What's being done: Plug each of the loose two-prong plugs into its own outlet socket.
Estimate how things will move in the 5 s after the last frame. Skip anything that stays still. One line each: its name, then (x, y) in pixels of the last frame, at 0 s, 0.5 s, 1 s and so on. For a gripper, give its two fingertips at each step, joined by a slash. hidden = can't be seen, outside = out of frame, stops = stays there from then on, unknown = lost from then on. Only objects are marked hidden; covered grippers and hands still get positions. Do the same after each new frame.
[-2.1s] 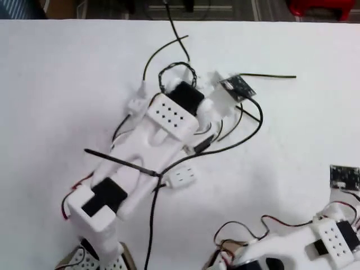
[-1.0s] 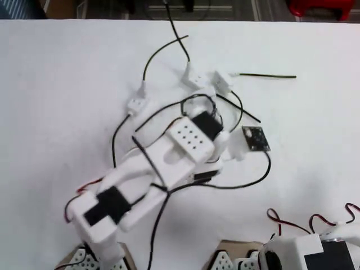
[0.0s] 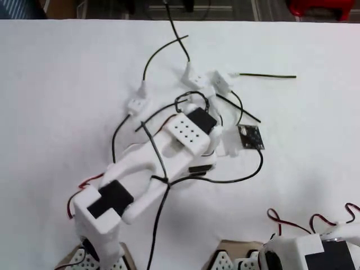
left gripper: (199, 166)/(197, 157) (203, 165)/(200, 156) (205, 164)/(202, 155) (205, 164)/(201, 155) (204, 166)/(200, 157) (204, 166)/(201, 157) (205, 167)/(201, 158) (204, 167)/(200, 158) (204, 167)/(200, 158) (199, 171)/(195, 162) (190, 178)/(185, 170)

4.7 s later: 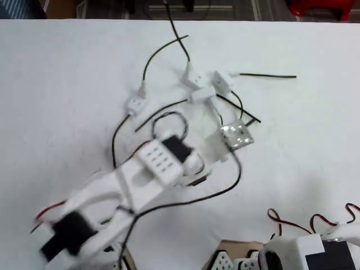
left gripper: (196, 173)/(191, 165) (186, 181)/(181, 173) (187, 186)/(182, 178) (188, 191)/(183, 183) (189, 192)/(184, 185) (192, 193)/(187, 185) (193, 194)/(189, 186) (196, 193)/(192, 184) (198, 192)/(194, 184) (196, 200)/(188, 183) (193, 210)/(179, 181)

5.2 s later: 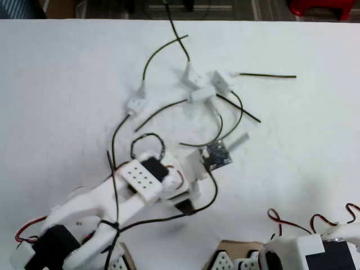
left gripper: (192, 214)/(176, 180) (185, 205)/(175, 181) (180, 200)/(174, 181) (186, 203)/(174, 176) (184, 192)/(173, 167) (181, 158)/(172, 146) (175, 105)/(168, 99) (178, 101)/(167, 94) (180, 91)/(152, 77) (147, 89)/(91, 60) (95, 166)/(34, 180)

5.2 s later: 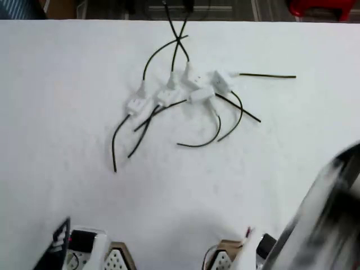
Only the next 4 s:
left gripper: (69, 217)/(11, 264) (109, 232)/(53, 209) (127, 207)/(78, 187) (145, 182)/(103, 164) (142, 181)/(99, 171) (139, 179)/(95, 177) (131, 179)/(89, 184) (121, 181)/(85, 188) (122, 181)/(85, 188)
right gripper: outside (301, 221)/(309, 220) (269, 194)/(276, 192) (237, 167)/(244, 164) (230, 177)/(237, 175) (224, 188)/(230, 185) (223, 194)/(229, 191) (227, 194)/(233, 192) (226, 194)/(233, 192)

